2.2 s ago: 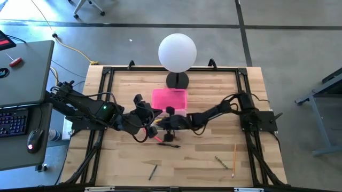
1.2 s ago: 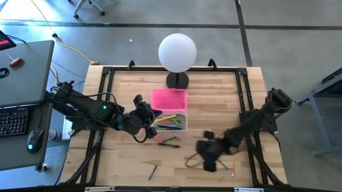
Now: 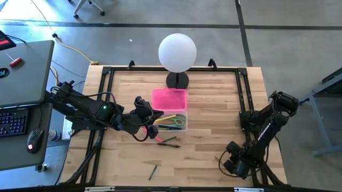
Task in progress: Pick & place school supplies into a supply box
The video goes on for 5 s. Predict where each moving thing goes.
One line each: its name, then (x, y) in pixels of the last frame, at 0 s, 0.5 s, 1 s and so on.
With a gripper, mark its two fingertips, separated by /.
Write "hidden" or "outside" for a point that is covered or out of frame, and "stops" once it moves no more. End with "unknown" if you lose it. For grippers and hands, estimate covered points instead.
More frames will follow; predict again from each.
orange pencil: hidden hidden hidden (206, 134) (203, 132) (200, 131) (191, 127) (171, 121) hidden (169, 122) (170, 122)
robot's right gripper: (233, 159)/(235, 158) (229, 152)/(229, 152) (217, 144)/(217, 144) (202, 132)/(202, 131) (200, 130)/(200, 130) (200, 130)/(200, 130) (184, 126)/(184, 126) (169, 120)/(169, 120) (168, 123)/(169, 121) (190, 137)/(190, 134) (215, 165)/(215, 161)

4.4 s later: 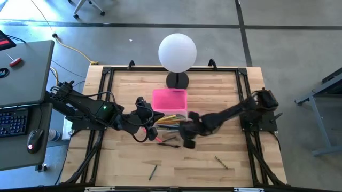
green patterned pencil: (221, 163) (221, 163) (221, 163) (221, 163) (222, 163) (224, 162) (226, 161) (225, 159) (224, 157) (213, 149) (196, 137)
robot's right gripper: (183, 133)/(183, 130) (210, 159)/(212, 156) (216, 166)/(217, 163) (215, 163)/(215, 160) (214, 159)/(215, 156) (219, 167)/(219, 163) (222, 159)/(223, 156) (219, 157)/(219, 154) (217, 153)/(218, 150) (215, 151)/(215, 151) (201, 136)/(201, 136)

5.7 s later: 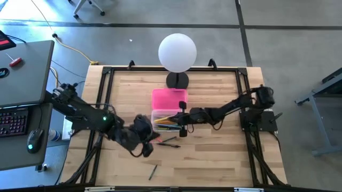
gray-green pen: (153, 172) (153, 172) hidden hidden hidden hidden hidden (153, 172) (150, 166) (145, 157) (141, 149)
robot's left gripper: (160, 134)/(160, 135) (148, 167)/(148, 168) (154, 171)/(155, 171) (155, 169)/(155, 170) (152, 170)/(153, 171) (152, 168)/(153, 169) (152, 165)/(154, 168) (151, 168)/(155, 172) (154, 161)/(154, 162) (163, 140)/(163, 140) (157, 131)/(157, 133)
robot's right gripper: (168, 119)/(168, 119) (167, 119)/(167, 116) (167, 121)/(167, 118) (167, 121)/(167, 119) (167, 122)/(167, 119) (167, 123)/(167, 121) (169, 125)/(169, 122) (169, 125)/(169, 122) (167, 127)/(167, 124) (182, 140)/(182, 136) (189, 143)/(189, 140)

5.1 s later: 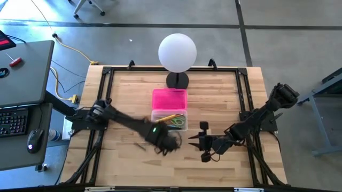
robot's left gripper: (151, 134)/(152, 135) (136, 147)/(137, 148) (128, 135)/(134, 139) (128, 137)/(133, 141) (131, 136)/(136, 140) (131, 136)/(135, 141) (135, 136)/(136, 138) (136, 135)/(140, 139) (137, 135)/(139, 138) (141, 135)/(142, 136) (166, 128)/(166, 130)
robot's right gripper: (189, 143)/(189, 140) (189, 144)/(189, 141) (189, 148)/(188, 144) (188, 146)/(188, 143) (188, 146)/(188, 143) (188, 148)/(188, 144) (188, 148)/(188, 145) (190, 151)/(189, 148) stops

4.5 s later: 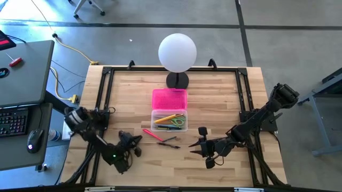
black pen: (169, 145) (169, 145) (169, 145) (169, 145) (169, 145) (169, 145) (169, 144) (167, 135) (165, 126) stops
robot's left gripper: (141, 135)/(142, 136) (166, 128)/(166, 130) (175, 116)/(176, 119) (178, 116)/(179, 120) (180, 112)/(181, 114) (174, 108)/(174, 108) (156, 118)/(157, 120) (150, 134)/(151, 136) stops
robot's right gripper: (190, 152)/(189, 148) (190, 152)/(189, 148) (186, 152)/(186, 149) (174, 147)/(174, 144) (173, 146)/(173, 143) (171, 149)/(171, 147) (173, 147)/(173, 145) (171, 133)/(171, 132) (167, 128)/(168, 125) (169, 146)/(168, 143) (168, 143)/(168, 139)

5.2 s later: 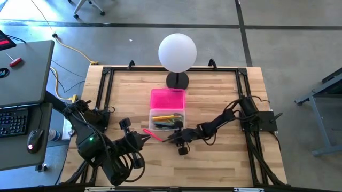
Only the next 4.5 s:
short dark pencil: (169, 140) (169, 140) (169, 129) (169, 119) (168, 122) stops
robot's right gripper: (168, 141)/(168, 137) (168, 140)/(168, 140) (166, 130)/(166, 129) (167, 120)/(167, 118) (163, 137)/(163, 134) (157, 141)/(158, 138) (156, 137)/(157, 134) (159, 143)/(159, 141) (165, 141)/(166, 139) (162, 141)/(163, 139)

